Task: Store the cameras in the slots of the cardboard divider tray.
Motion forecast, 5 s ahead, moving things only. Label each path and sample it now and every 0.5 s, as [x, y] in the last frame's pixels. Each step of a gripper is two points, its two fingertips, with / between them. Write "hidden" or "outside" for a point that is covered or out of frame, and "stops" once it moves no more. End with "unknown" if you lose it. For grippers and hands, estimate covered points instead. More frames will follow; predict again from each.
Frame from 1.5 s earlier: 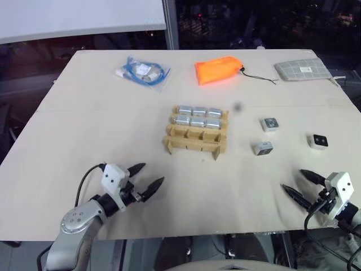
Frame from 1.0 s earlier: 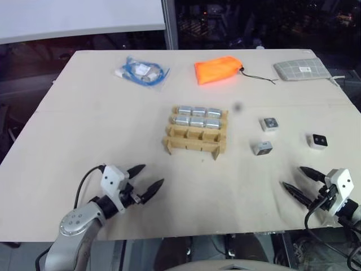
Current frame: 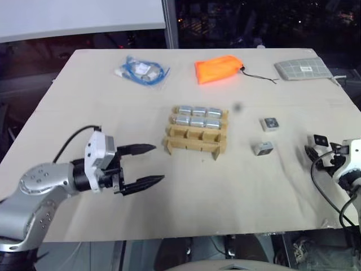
small silver camera with black face: [318, 142] [318, 141] [318, 140] [295, 133] [255, 121] [216, 128] [191, 139] [189, 141] [183, 127] [174, 112] [178, 122]
left gripper: [156, 147]/[165, 176] [157, 140]/[163, 173] [157, 133]/[162, 169] [163, 130]/[169, 162] [172, 127]/[180, 149] [180, 126]/[189, 145] [186, 131]/[194, 150] [190, 135]/[196, 146] [184, 122]/[188, 132] [177, 108]/[180, 119] [180, 119]/[184, 128]
right gripper: [305, 146]/[329, 143] [308, 145]/[327, 142] [311, 144]/[326, 141] [289, 138]/[302, 131] [252, 129]/[262, 114] [218, 138]/[220, 117] [194, 148]/[194, 129] [192, 150]/[191, 130] [208, 146]/[213, 119] [232, 143]/[245, 114] [257, 153]/[271, 126]

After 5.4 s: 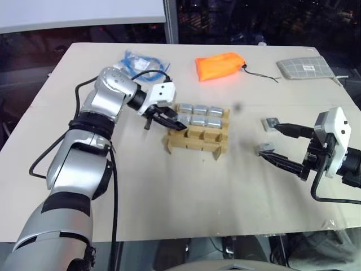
small silver camera with black face: [182, 122] [179, 124] [179, 128] [179, 131] [178, 130] stops
left gripper: [183, 119]/[187, 128] [180, 121]/[183, 132] [181, 124]/[183, 135] [185, 122]/[178, 137] [186, 115]/[181, 139] [171, 113]/[174, 138] [159, 119]/[166, 145] [156, 121]/[163, 149] [157, 122]/[164, 151] [158, 124]/[166, 153] [160, 125]/[167, 154]
right gripper: [259, 152]/[274, 126] [258, 150]/[274, 125] [259, 156]/[274, 129] [260, 160]/[274, 132] [262, 158]/[276, 132] [267, 144]/[284, 126] [260, 143]/[277, 129] [254, 146]/[274, 135] [255, 136]/[276, 127] [257, 123]/[280, 116] [259, 111]/[284, 106]

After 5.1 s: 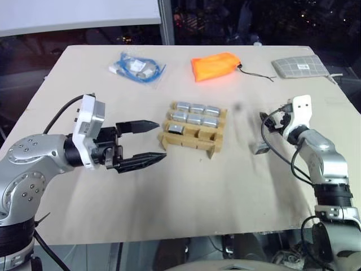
small silver camera with film-covered face: [267, 123] [267, 123] [268, 121] [270, 115] [247, 114] [206, 124] [194, 133] [190, 132] [193, 121] [193, 124] [196, 125]
left gripper: [160, 125]/[167, 155] [159, 132]/[166, 160] [158, 131]/[166, 161] [158, 131]/[165, 160] [166, 128]/[173, 152] [180, 125]/[187, 138] [184, 123]/[193, 135] [191, 127]/[197, 134] [192, 116]/[197, 124] [193, 118]/[195, 128] [196, 120]/[198, 130]
right gripper: [260, 112]/[283, 107] [258, 124]/[275, 120] [260, 122]/[276, 119] [263, 119]/[278, 114] [244, 122]/[254, 111] [208, 136]/[212, 114] [198, 143]/[198, 121] [194, 143]/[194, 119] [215, 146]/[219, 111] [267, 158]/[277, 128] [272, 166]/[283, 135]

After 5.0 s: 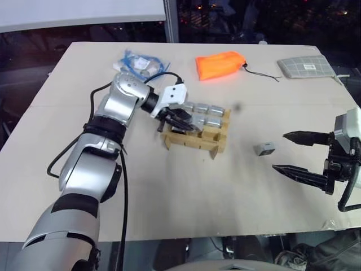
small silver camera with film-covered face: [196, 125] [195, 126] [194, 127] [194, 129] [194, 131] [192, 132] stops
small silver camera: [265, 149] [265, 149] [264, 148] [264, 148] [264, 148] [262, 147] [261, 147] [260, 147] [259, 145] [251, 138] [228, 128]
left gripper: [196, 120]/[198, 130] [196, 120]/[197, 131] [195, 119]/[194, 132] [188, 111]/[187, 129] [182, 102]/[181, 126] [167, 114]/[168, 139] [159, 129]/[162, 156] [152, 141]/[157, 170] [152, 141]/[157, 173] [151, 141]/[156, 173] [149, 141]/[153, 173]
right gripper: [272, 166]/[283, 135] [275, 162]/[287, 133] [275, 160]/[289, 132] [274, 158]/[288, 133] [273, 157]/[288, 134] [271, 160]/[284, 138] [269, 158]/[276, 135] [266, 157]/[267, 133] [254, 148]/[260, 139] [248, 142]/[252, 134] [225, 133]/[230, 124]

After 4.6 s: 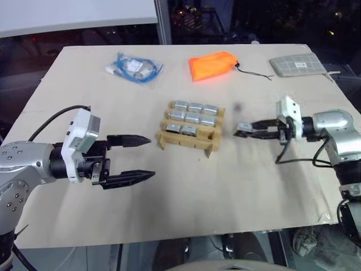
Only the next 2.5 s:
small silver camera: [243, 130] [224, 128] [209, 127] [207, 132] [205, 135] [206, 135]
left gripper: [151, 141]/[156, 173] [149, 141]/[153, 172] [146, 142]/[150, 172] [145, 142]/[149, 172] [147, 147]/[152, 176] [157, 168]/[169, 191]
right gripper: [240, 134]/[245, 126] [222, 132]/[227, 123] [208, 132]/[212, 122] [209, 137]/[212, 124] [220, 146]/[225, 121] [259, 166]/[269, 145]

